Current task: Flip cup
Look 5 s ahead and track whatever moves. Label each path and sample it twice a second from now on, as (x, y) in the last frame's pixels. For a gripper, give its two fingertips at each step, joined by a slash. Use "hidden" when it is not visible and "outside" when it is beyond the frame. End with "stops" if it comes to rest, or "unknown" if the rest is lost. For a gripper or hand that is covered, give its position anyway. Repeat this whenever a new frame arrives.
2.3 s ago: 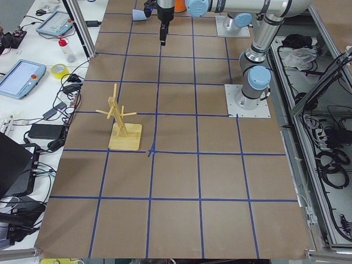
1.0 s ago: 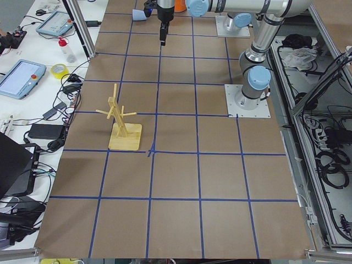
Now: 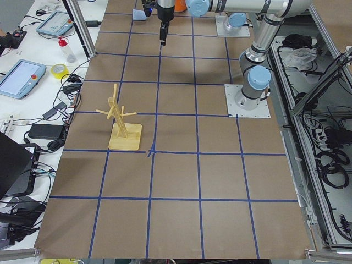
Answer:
light blue cup: (139, 15) (139, 15) (139, 15) (139, 15) (137, 17) (134, 24) (132, 31) (137, 44) (143, 57) (145, 59) (147, 61)
robot's right gripper: (146, 8)/(147, 1) (141, 15)/(142, 8) (140, 18)/(141, 10) (140, 22)/(141, 14) (138, 21)/(138, 15) (133, 23)/(132, 16) (136, 38)/(131, 31) (144, 53)/(135, 48) (148, 61)/(138, 58) (151, 65)/(141, 63) (152, 67)/(142, 65)

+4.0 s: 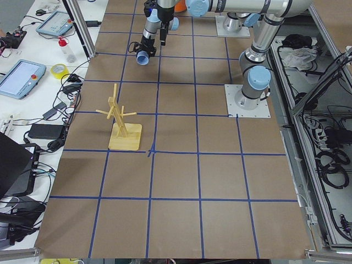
light blue cup: (143, 57) (145, 59) (147, 61) (148, 63) (148, 62) (148, 62) (151, 62) hidden hidden hidden hidden
robot's left gripper: (163, 46)/(166, 35) (163, 46)/(165, 35) (163, 46)/(165, 36) (163, 46)/(166, 35) (163, 46)/(165, 35) (157, 50)/(160, 39) (147, 58)/(149, 46) (148, 66)/(149, 53) (153, 67)/(152, 54) (150, 62)/(149, 49) (149, 57)/(148, 53)
robot's right gripper: (148, 61)/(138, 58) (151, 65)/(141, 63) (152, 67)/(142, 65) (155, 66)/(144, 64) (154, 59)/(141, 56) (147, 33)/(136, 27) (147, 11)/(143, 4) outside outside outside outside

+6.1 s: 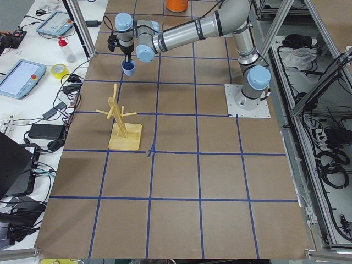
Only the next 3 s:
light blue cup: (129, 68) (130, 76) (131, 85) (132, 89) stops
robot's left gripper: (129, 62)/(129, 62) (130, 75)/(130, 74) (134, 82)/(134, 81) (133, 85)/(135, 81) (134, 73)/(140, 63) (148, 50)/(153, 40) (161, 45)/(163, 35)

